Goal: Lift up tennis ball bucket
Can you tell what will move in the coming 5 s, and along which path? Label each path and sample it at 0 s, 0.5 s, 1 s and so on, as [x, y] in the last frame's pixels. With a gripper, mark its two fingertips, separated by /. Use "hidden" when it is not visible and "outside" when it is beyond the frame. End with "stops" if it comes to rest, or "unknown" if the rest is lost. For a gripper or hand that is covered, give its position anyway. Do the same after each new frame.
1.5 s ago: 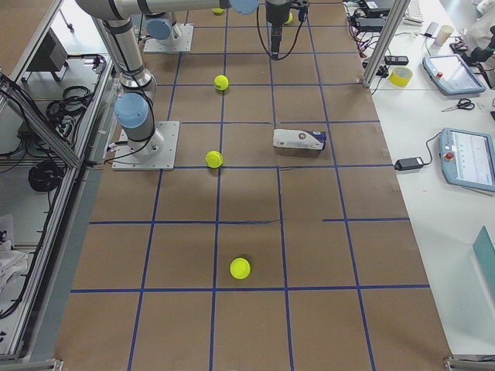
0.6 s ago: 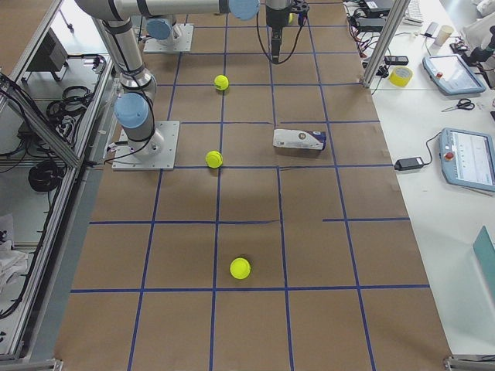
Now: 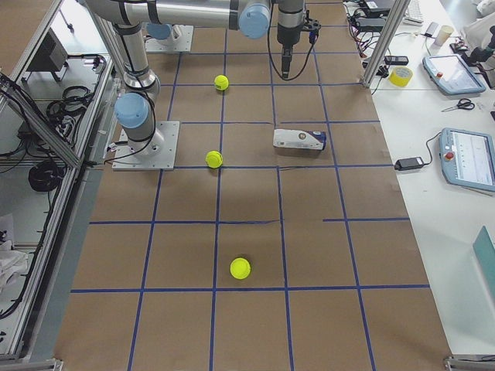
white and blue tennis ball can: [299, 139] [299, 139] [299, 139] [299, 139] [299, 139] [300, 137] [301, 133] [299, 116] [296, 100] [294, 83] [289, 69]
robot's right gripper: [287, 62]/[285, 78] [297, 91]/[297, 108] [302, 114]/[302, 130] [301, 126]/[302, 143] [299, 132]/[300, 148] [299, 135]/[299, 147] [302, 133]/[302, 140] [303, 114]/[305, 120] [298, 95]/[301, 100] [291, 82]/[297, 87] [286, 69]/[292, 72]

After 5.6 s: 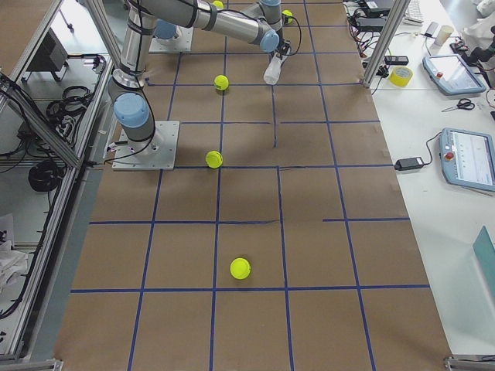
robot's left gripper: outside outside outside outside [274, 0]/[275, 4] [282, 21]/[281, 23] [284, 38]/[283, 36] [282, 45]/[283, 42] [280, 48]/[281, 45] stops
robot's right gripper: [273, 59]/[281, 59] [270, 57]/[279, 57] [267, 52]/[280, 51] [272, 46]/[290, 47] [282, 56]/[301, 63] [278, 49]/[295, 61] [269, 43]/[277, 58] [268, 45]/[273, 60] stops

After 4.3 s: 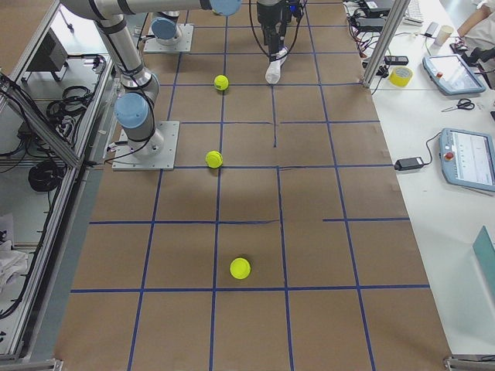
white and blue tennis ball can: [276, 65] [276, 65] [277, 64] [277, 64] [279, 61] [282, 57] [288, 48] [294, 42] [298, 38] [298, 41] [298, 43]
robot's left gripper: [280, 49]/[281, 46] [280, 49]/[281, 47] [279, 51]/[280, 49] [279, 53]/[280, 52] [281, 52]/[281, 52] [287, 46]/[287, 46] [292, 36]/[292, 36] [297, 30]/[297, 30] [301, 29]/[301, 29] [301, 34]/[301, 34] [300, 35]/[302, 39]

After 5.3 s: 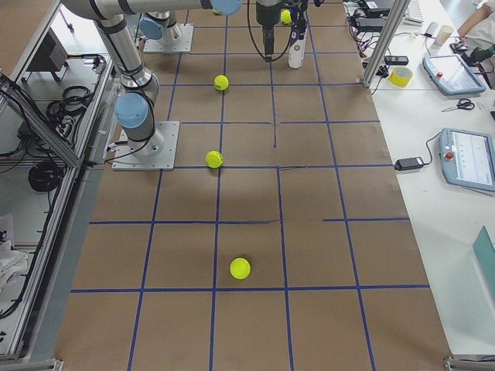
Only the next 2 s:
robot's left gripper: [299, 32]/[301, 40] [297, 25]/[299, 35] [289, 6]/[292, 15] outside outside

